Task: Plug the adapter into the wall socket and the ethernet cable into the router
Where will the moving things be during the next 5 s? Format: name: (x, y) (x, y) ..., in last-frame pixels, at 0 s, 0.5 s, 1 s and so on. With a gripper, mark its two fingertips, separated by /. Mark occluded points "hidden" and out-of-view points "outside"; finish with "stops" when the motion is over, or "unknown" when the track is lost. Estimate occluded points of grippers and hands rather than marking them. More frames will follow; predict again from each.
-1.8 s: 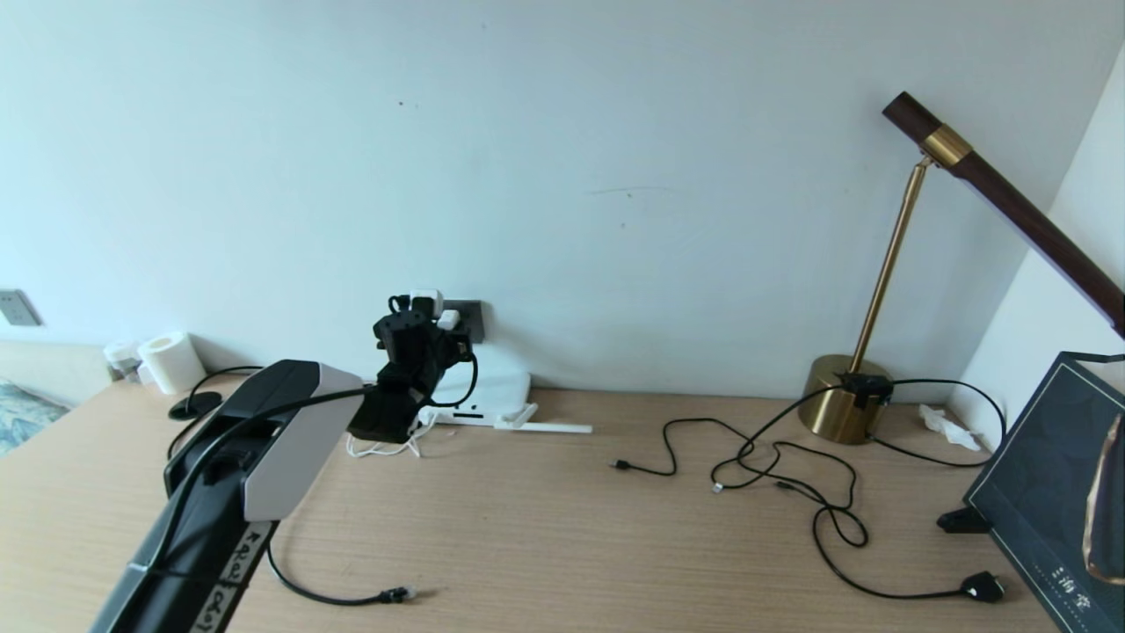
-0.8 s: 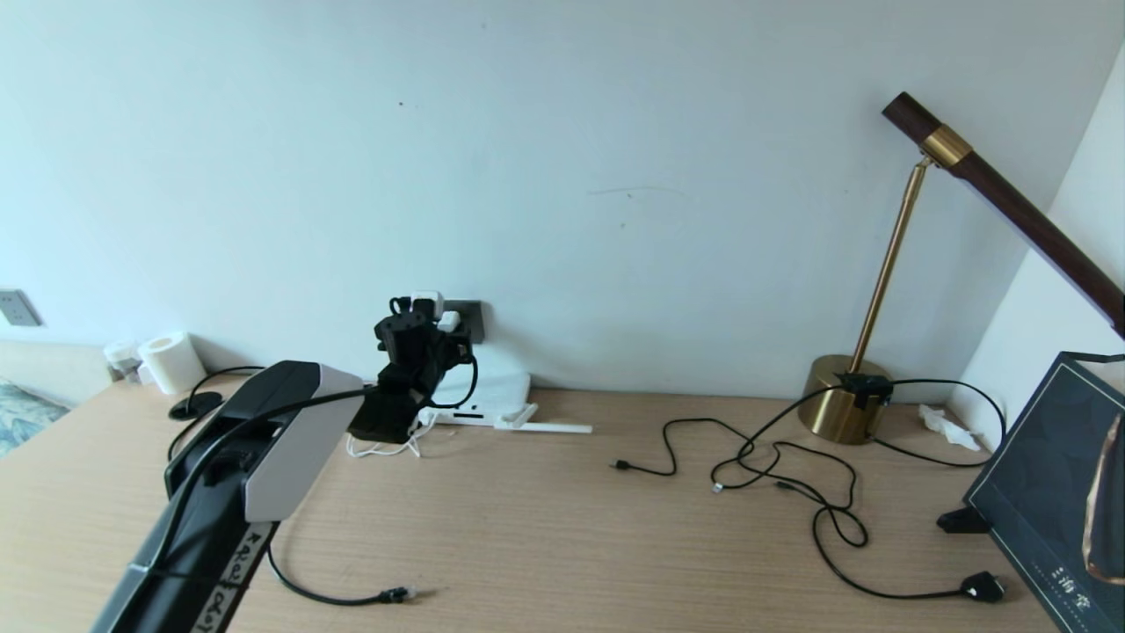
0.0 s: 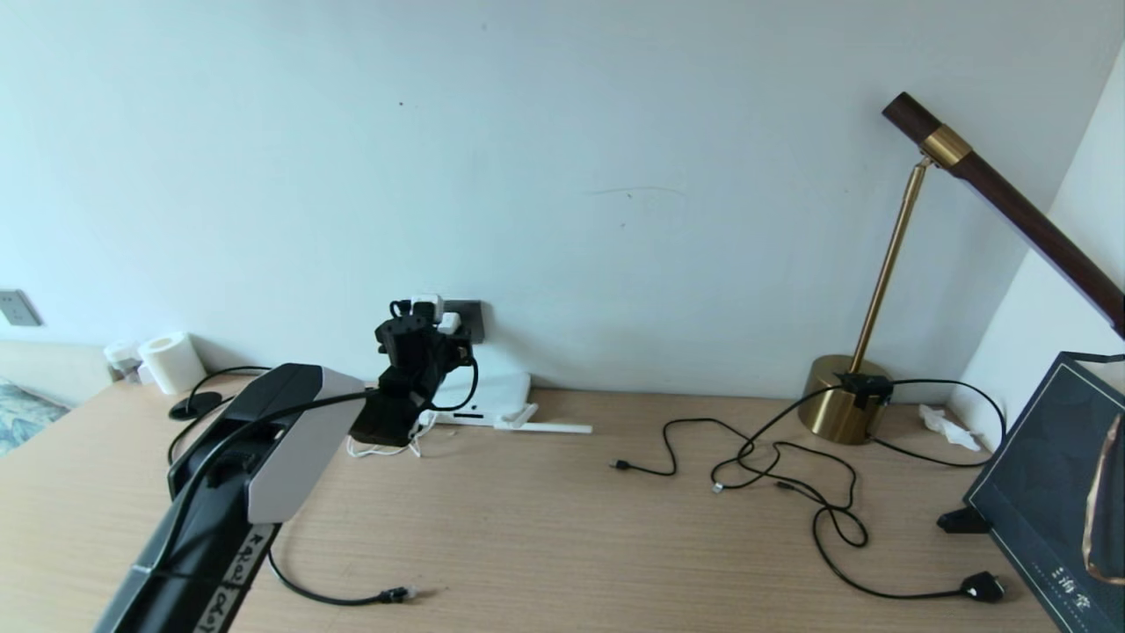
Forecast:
white power adapter: (448, 325) (450, 329) (446, 333) (442, 337) (432, 343) (392, 357) (352, 371) (316, 385) (297, 403) (278, 421) (271, 434)
robot's left gripper: (449, 326)/(465, 327) (450, 332)/(466, 333) (450, 334)/(465, 334) (445, 330)/(461, 331) (427, 339)/(443, 339) (394, 351)/(414, 352) (340, 370)/(364, 370) (306, 396)/(332, 396) (279, 413)/(307, 413) (263, 430)/(292, 431) (264, 436)/(293, 437)

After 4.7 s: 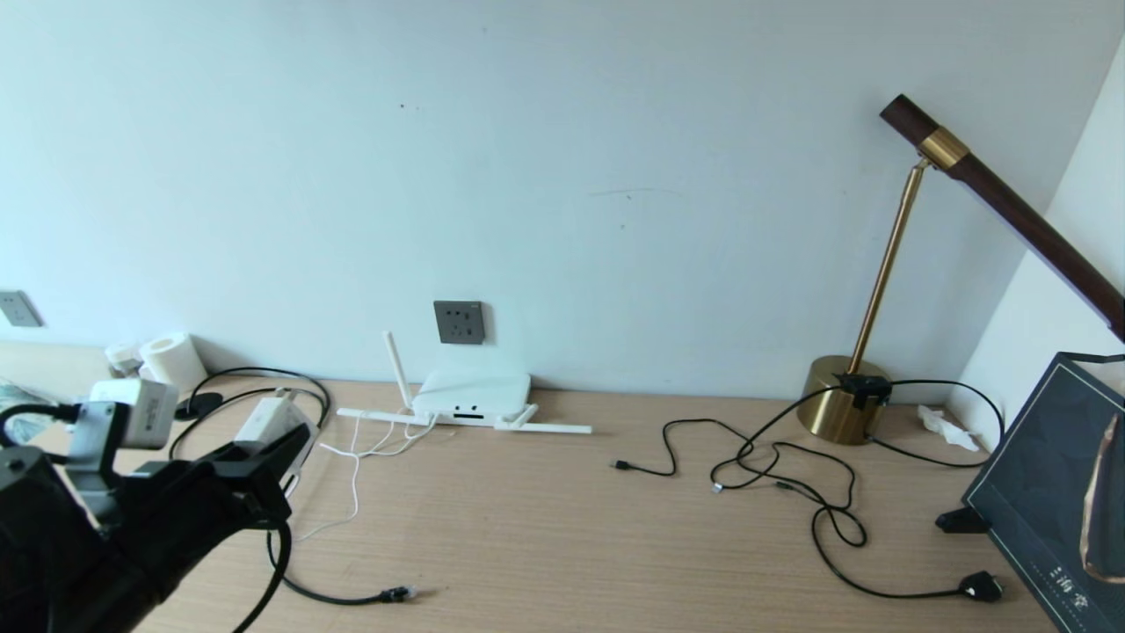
white power adapter: (269, 429) (272, 438) (272, 445) (276, 446) (279, 447) (293, 442) (329, 422) (382, 377) (408, 360) (422, 356) (427, 352)
robot's left gripper: (264, 432)/(293, 432) (265, 439)/(294, 440) (264, 445)/(293, 446) (265, 447)/(295, 448) (276, 448)/(304, 449) (278, 451)/(306, 453) (321, 426)/(345, 427) (380, 376)/(399, 376) (410, 359)/(428, 360) (425, 354)/(442, 355) (433, 346)/(450, 347)

